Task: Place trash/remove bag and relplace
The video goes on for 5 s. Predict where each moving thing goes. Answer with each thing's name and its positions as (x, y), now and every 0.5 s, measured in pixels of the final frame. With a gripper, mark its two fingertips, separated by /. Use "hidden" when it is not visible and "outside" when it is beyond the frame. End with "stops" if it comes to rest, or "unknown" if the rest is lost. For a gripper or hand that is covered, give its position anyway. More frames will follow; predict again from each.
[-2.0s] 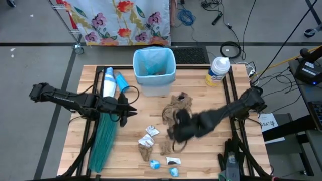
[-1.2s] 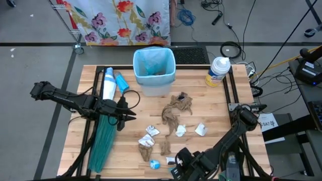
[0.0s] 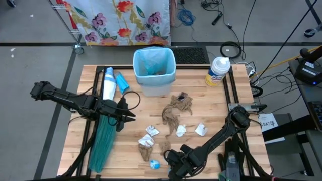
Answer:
blue and white crumpled ball: (174, 172) (174, 172) (174, 172) (174, 172) (174, 172) (174, 172) (174, 172) (174, 172) hidden hidden (183, 174)
robot's left gripper: (135, 117)/(135, 120) (135, 117)/(135, 120) (135, 117)/(135, 120) (136, 112)/(137, 115) (137, 108)/(138, 111) (137, 109)/(137, 112) (136, 112)/(136, 115) (135, 115)/(135, 118) stops
robot's right gripper: (172, 166)/(175, 161) (175, 163)/(175, 162) (175, 143)/(175, 143) (163, 94)/(163, 94) (158, 58)/(158, 58) (160, 64)/(162, 62) (166, 101)/(168, 99) (169, 140)/(171, 138) (173, 169)/(176, 168) (170, 168)/(172, 168) (178, 149)/(178, 149)

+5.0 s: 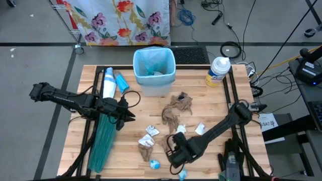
blue and white crumpled ball: (183, 174) (182, 175) hidden hidden (178, 158) (176, 126) (167, 80) hidden hidden hidden hidden
robot's left gripper: (135, 117)/(135, 120) (135, 116)/(136, 119) (135, 116)/(135, 119) (135, 117)/(135, 120) (135, 117)/(135, 120) (136, 114)/(136, 117) (138, 109)/(138, 111) stops
robot's right gripper: (178, 149)/(178, 149) (182, 158)/(184, 158) (180, 174)/(186, 173) (180, 175)/(185, 174) (178, 158)/(179, 158) (177, 129)/(178, 129) (169, 82)/(169, 82) (156, 59)/(158, 57) (159, 59)/(162, 56) (188, 77)/(192, 74) (189, 105)/(193, 102)

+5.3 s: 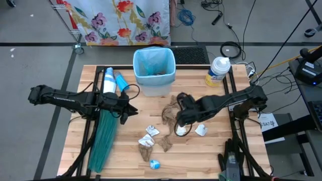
small brown crumpled wad: (183, 101) (183, 101) (183, 101) (183, 101) (183, 101) (183, 101) hidden hidden (183, 104) (183, 104) (176, 83)
robot's right gripper: (185, 113)/(190, 110) (179, 117)/(183, 114) (175, 116)/(180, 114) (175, 117)/(180, 115) (178, 122)/(183, 120) (185, 110)/(189, 108) (185, 103)/(189, 102) (186, 106)/(186, 106) (187, 113)/(187, 113) (183, 111)/(183, 111) (178, 93)/(178, 93)

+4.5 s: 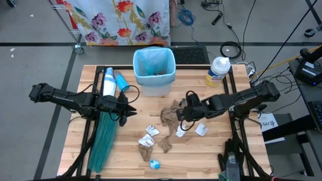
small brown crumpled wad: (183, 104) (176, 83) (168, 68) (161, 61) (159, 68) stops
white crumpled paper: (201, 130) (201, 130) (201, 130) (201, 130) (201, 130) (201, 130) hidden hidden (200, 124) (196, 109) (182, 76)
robot's right gripper: (183, 111)/(183, 111) (178, 93)/(178, 93) (165, 59)/(165, 59) (159, 59)/(161, 58) (168, 57)/(172, 56) (186, 87)/(190, 86) (195, 118)/(200, 117) (200, 132)/(204, 133) (202, 130)/(205, 131) (201, 118)/(201, 118) (187, 77)/(187, 77)

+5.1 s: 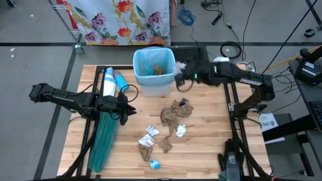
white crumpled paper: (179, 68) (166, 59) hidden hidden hidden hidden hidden hidden hidden hidden hidden
robot's left gripper: (136, 110)/(137, 113) (137, 105)/(138, 108) (137, 105)/(138, 108) (137, 106)/(138, 109) (138, 107)/(138, 110) (138, 108)/(139, 111) (138, 108)/(139, 111) (138, 109)/(139, 112) (138, 110)/(138, 113) (134, 117)/(134, 120) (134, 127)/(134, 130)
robot's right gripper: (182, 69)/(182, 69) (165, 59)/(166, 59) (163, 60)/(166, 59) (165, 67)/(168, 64) (176, 91)/(180, 89) (175, 93)/(179, 91) (175, 93)/(179, 91) (175, 93)/(179, 91) (176, 94)/(180, 92) (180, 114)/(184, 113) (183, 127)/(187, 126)

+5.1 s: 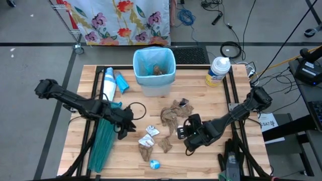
robot's left gripper: (136, 128)/(135, 131) (142, 129)/(142, 132) (143, 128)/(143, 132) (143, 128)/(143, 131) (142, 127)/(142, 131) (142, 128)/(141, 132) (143, 131)/(142, 135) (146, 131)/(145, 135) (150, 128)/(149, 131) (150, 130)/(150, 130) (153, 131)/(153, 131)
robot's right gripper: (183, 128)/(187, 127) (183, 130)/(187, 129) (184, 131)/(187, 130) (183, 131)/(187, 130) (183, 132)/(187, 131) (183, 132)/(187, 130) (183, 132)/(187, 131) (182, 132)/(186, 131) (181, 133)/(185, 132) (181, 133)/(185, 132) (178, 137)/(182, 136)

